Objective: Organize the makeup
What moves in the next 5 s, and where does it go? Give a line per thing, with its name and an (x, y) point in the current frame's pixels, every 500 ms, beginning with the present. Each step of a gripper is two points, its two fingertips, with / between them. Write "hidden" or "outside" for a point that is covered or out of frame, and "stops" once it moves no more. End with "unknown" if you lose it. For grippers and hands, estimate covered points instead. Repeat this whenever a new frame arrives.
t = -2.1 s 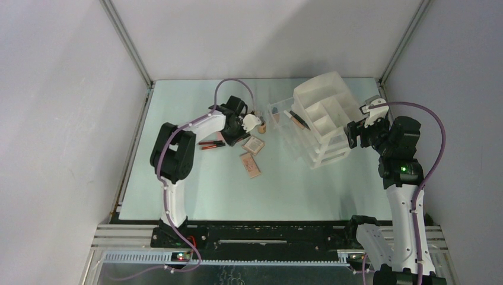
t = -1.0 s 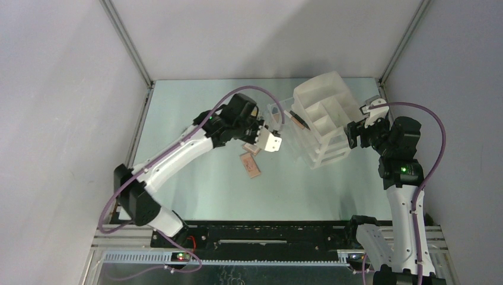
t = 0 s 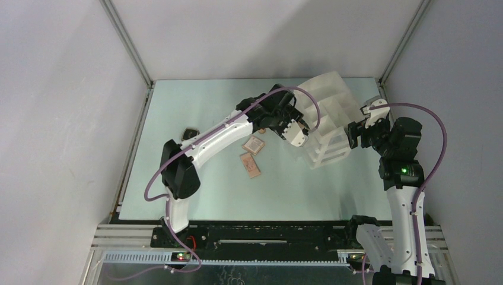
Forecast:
robot's left gripper: (288, 108)/(279, 120) (256, 94)/(254, 116) (210, 126)/(215, 141) (206, 141)/(209, 149) (204, 146)/(207, 152) (204, 145)/(206, 151) (204, 148)/(206, 152) (204, 149)/(205, 150) (208, 151)/(208, 152) (234, 140)/(234, 142) (260, 114)/(260, 116)

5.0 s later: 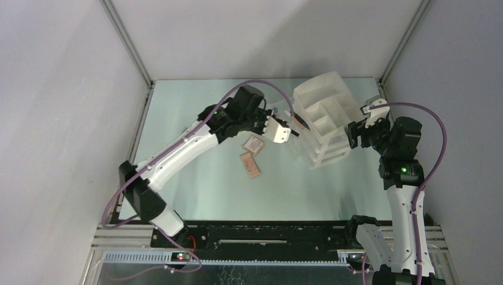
robot's left gripper: (261, 114)/(260, 116) (278, 107)/(277, 109) (282, 110)/(281, 111) (284, 103)/(278, 114) (246, 105)/(245, 125) (208, 121)/(214, 142) (202, 123)/(209, 141) (207, 131)/(210, 144) (208, 137)/(210, 146) (210, 139)/(212, 146) (213, 140)/(214, 146)

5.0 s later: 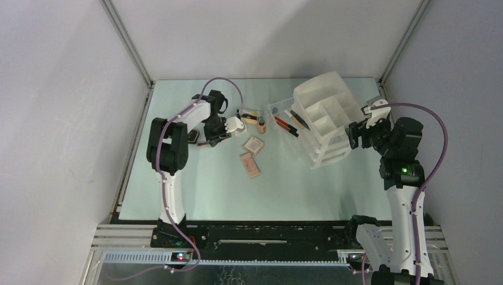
robot's left gripper: (213, 140)/(214, 146) (219, 144)/(219, 146) (221, 151)/(221, 152) (244, 133)/(243, 135) (280, 123)/(279, 125) (299, 131)/(298, 133) (299, 134)/(298, 136) (299, 132)/(296, 136) (301, 126)/(294, 139) (280, 117)/(281, 142) (259, 121)/(272, 137)
robot's right gripper: (347, 129)/(366, 119) (347, 129)/(366, 119) (347, 129)/(366, 119) (347, 128)/(366, 119) (347, 128)/(366, 119) (347, 128)/(366, 119) (348, 128)/(367, 119) (348, 128)/(367, 119) (348, 128)/(367, 119) (349, 128)/(368, 119) (356, 120)/(376, 115)

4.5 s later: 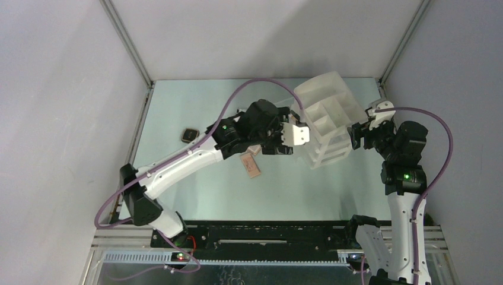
orange-red lip gloss with black cap: hidden hidden (286, 124) (285, 124) (285, 125) (296, 127) hidden hidden hidden hidden hidden
clear plastic drawer: (294, 128) (294, 128) (294, 128) (292, 128) (293, 128) (307, 125) (312, 124) (317, 123) stops
robot's left gripper: (279, 117)/(281, 142) (259, 121)/(272, 137) (263, 122)/(276, 137) (263, 127)/(276, 143) (265, 125)/(279, 140) (276, 119)/(289, 134) (287, 111)/(299, 127) (281, 125)/(294, 139) (285, 130)/(297, 135) (292, 135)/(300, 131) (295, 136)/(300, 130)
robot's right gripper: (349, 128)/(368, 119) (356, 120)/(376, 115) (358, 116)/(373, 113) (356, 111)/(366, 109) (356, 110)/(357, 110) stops

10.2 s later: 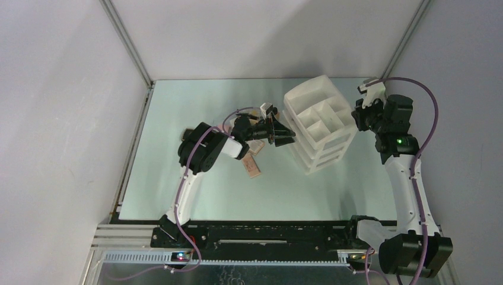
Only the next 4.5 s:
robot's left gripper: (295, 140)/(296, 134) (295, 142)/(295, 136) (292, 143)/(292, 138) (289, 140)/(290, 140) (279, 129)/(281, 145) (291, 139)/(282, 154) (294, 133)/(284, 145) (298, 133)/(287, 144) stops

